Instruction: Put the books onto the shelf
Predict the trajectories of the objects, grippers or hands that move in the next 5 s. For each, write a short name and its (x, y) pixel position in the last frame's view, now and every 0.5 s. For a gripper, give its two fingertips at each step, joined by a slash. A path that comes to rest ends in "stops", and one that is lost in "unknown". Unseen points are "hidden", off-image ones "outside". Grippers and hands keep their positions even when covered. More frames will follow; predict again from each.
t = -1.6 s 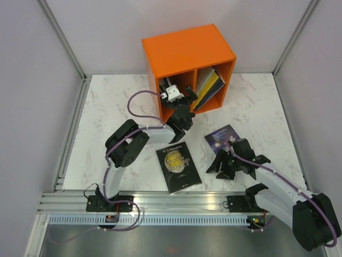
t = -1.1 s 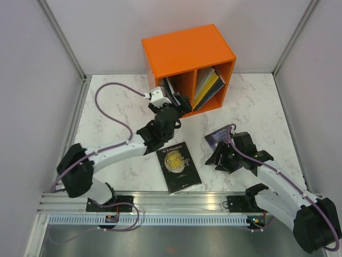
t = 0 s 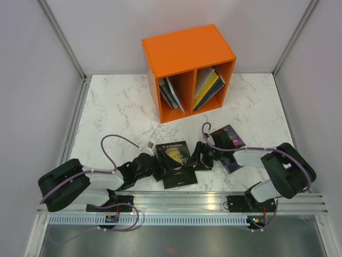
black book with gold moon: (176, 165) (181, 147) (186, 129) (191, 111) (190, 103) (186, 100) (183, 97) (183, 94) (182, 91) stops
robot's left gripper: (171, 174)/(181, 165) (175, 170)/(179, 166) (166, 163)/(169, 162) (190, 121)/(193, 121) (191, 114)/(195, 114) (186, 118)/(190, 118) (187, 107)/(190, 106) (183, 94)/(187, 94) (178, 92)/(183, 90) (176, 104)/(192, 99) (188, 106)/(193, 105)
robot's right gripper: (186, 166)/(194, 170) (186, 167)/(194, 170) (190, 157)/(199, 160) (198, 155)/(208, 158) (203, 157)/(214, 160) (203, 158)/(215, 162) (204, 160)/(215, 163) (206, 169)/(217, 172) (202, 172)/(213, 175) (201, 171)/(212, 174) (202, 169)/(212, 172)

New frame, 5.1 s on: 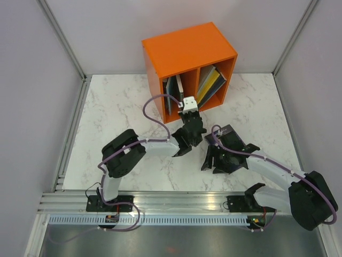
black book with gold moon: (179, 92) (178, 92) (174, 91) stops
purple galaxy book: (230, 149) (230, 149) (230, 149) (230, 149) (230, 149) (230, 149) (228, 149) (217, 150) (201, 152) (199, 148) (202, 146)
robot's left gripper: (188, 103)/(190, 103) (186, 108)/(186, 108) (181, 90)/(181, 90) (177, 94)/(183, 91) (186, 115)/(205, 111) (178, 159)/(194, 158) (202, 167)/(216, 162) (205, 167)/(216, 158) (192, 164)/(197, 159) (197, 156)/(200, 154) (203, 149)/(206, 149)
robot's right gripper: (202, 169)/(212, 172) (203, 170)/(213, 173) (204, 173)/(215, 176) (205, 172)/(216, 175) (202, 162)/(213, 165) (227, 130)/(240, 136) (241, 141)/(251, 148) (218, 143)/(227, 149) (208, 151)/(215, 157) (206, 153)/(214, 159) (213, 148)/(223, 153)

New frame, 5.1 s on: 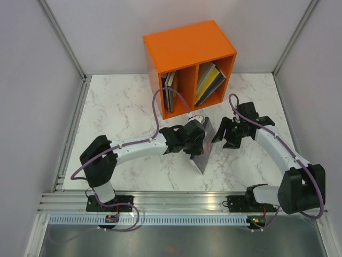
purple galaxy book: (203, 145) (202, 150) (200, 149) (203, 150) (206, 152) (208, 154) (212, 157) (217, 145) (214, 111) (211, 91) (211, 84)
robot's left gripper: (199, 151)/(202, 152) (197, 156)/(200, 157) (198, 155)/(201, 156) (200, 155)/(204, 156) (204, 160)/(207, 161) (205, 158)/(223, 163) (215, 150)/(234, 153) (196, 150)/(214, 152) (162, 153)/(180, 154) (159, 158)/(176, 160) (160, 164)/(178, 166)
robot's right gripper: (213, 142)/(223, 147) (208, 135)/(218, 141) (205, 138)/(215, 146) (204, 133)/(213, 142) (203, 142)/(212, 150) (204, 144)/(213, 151) (215, 154)/(217, 156) (222, 152)/(225, 153) (219, 92)/(222, 93) (220, 77)/(222, 78) (217, 80)/(219, 82)

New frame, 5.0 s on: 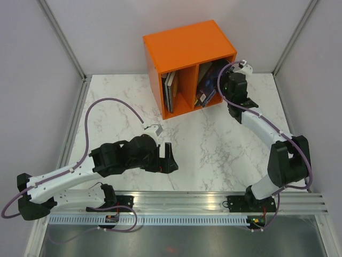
black book with gold moon: (173, 90) (173, 91) (174, 91) (175, 91) (175, 91) (175, 91) (172, 87) (169, 83) stops
purple galaxy book: (211, 84) (209, 81) (207, 79) (207, 78) (207, 78) (207, 78) (202, 79) (198, 80) stops
pale blue book: (167, 92) (169, 92) (170, 92) (171, 92) (171, 92) (171, 92) (166, 87) (163, 83) stops
robot's left gripper: (159, 164)/(177, 167) (154, 167)/(172, 169) (153, 170)/(171, 172) (152, 167)/(171, 168) (155, 157)/(174, 157) (171, 132)/(189, 132) (166, 118)/(183, 117) (143, 109)/(159, 104) (136, 128)/(154, 124) (118, 126)/(135, 128) (118, 125)/(137, 128)
robot's right gripper: (217, 79)/(219, 80) (215, 70)/(218, 72) (207, 60)/(208, 61) (202, 59)/(210, 65) (205, 86)/(217, 92) (211, 97)/(223, 102) (218, 109)/(231, 112) (221, 117)/(234, 120) (220, 121)/(234, 124) (224, 131)/(238, 131) (225, 131)/(238, 134)

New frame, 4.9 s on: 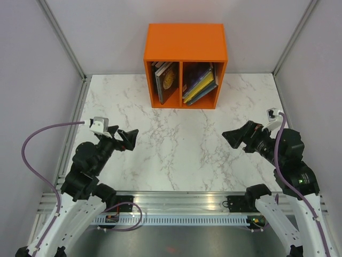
robot's left gripper: (119, 125)/(137, 129) (115, 123)/(135, 126) (113, 133)/(132, 132) (110, 130)/(127, 129) (112, 125)/(129, 125) stops
robot's right gripper: (224, 132)/(238, 135) (225, 128)/(238, 131) (221, 124)/(235, 129) (228, 123)/(243, 130) (232, 131)/(249, 137) (231, 131)/(249, 134) (239, 130)/(256, 134) (231, 120)/(248, 121) stops

